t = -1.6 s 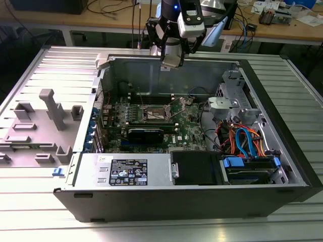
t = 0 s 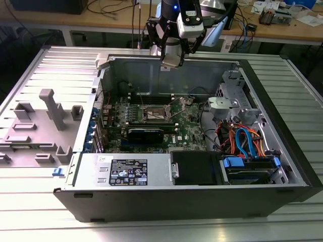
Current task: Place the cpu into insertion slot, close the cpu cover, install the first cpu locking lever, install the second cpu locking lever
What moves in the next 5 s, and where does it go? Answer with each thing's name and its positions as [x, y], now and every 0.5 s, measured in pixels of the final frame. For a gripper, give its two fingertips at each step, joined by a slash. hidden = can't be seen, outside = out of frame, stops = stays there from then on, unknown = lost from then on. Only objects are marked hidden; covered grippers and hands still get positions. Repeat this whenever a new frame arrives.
gripper: [180, 63]/[164, 59] [180, 63]/[164, 59] [180, 64]/[164, 59] [181, 65]/[165, 60] [181, 66]/[166, 61] [181, 66]/[166, 61] [181, 66]/[166, 61] [181, 67]/[166, 61] [181, 69]/[167, 62] [181, 70]/[167, 63] [181, 71]/[167, 65]

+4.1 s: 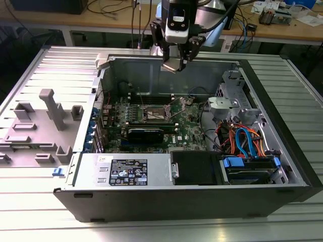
silver CPU chip: [172, 65] [172, 66] [172, 68] [172, 69] [172, 71] [172, 74] [172, 77] stops
gripper: [181, 69]/[167, 62] [181, 70]/[167, 63] [181, 72]/[167, 65] [180, 73]/[168, 66] [180, 75]/[168, 67] [180, 79]/[169, 71] [180, 82]/[170, 73] stops

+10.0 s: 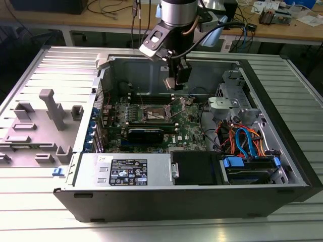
silver CPU chip: [172, 83] [171, 84] [170, 84] [169, 85] [168, 85] [167, 85] [166, 86] stops
gripper: [178, 89]/[173, 79] [178, 89]/[173, 79] [177, 89]/[173, 79] [175, 91]/[172, 80] [172, 91]/[169, 80] [170, 91]/[167, 81] [169, 92]/[167, 81] stops

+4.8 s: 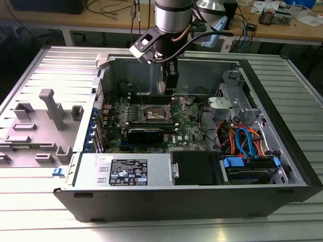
silver CPU chip: [165, 88] [164, 88] [164, 88] [164, 89] [163, 89] [160, 93] [159, 96] [159, 97] stops
gripper: [168, 94]/[167, 83] [168, 94]/[166, 84] [167, 95]/[166, 84] [167, 95]/[166, 84] [167, 95]/[166, 84] [164, 97]/[163, 87] [162, 102]/[161, 91] stops

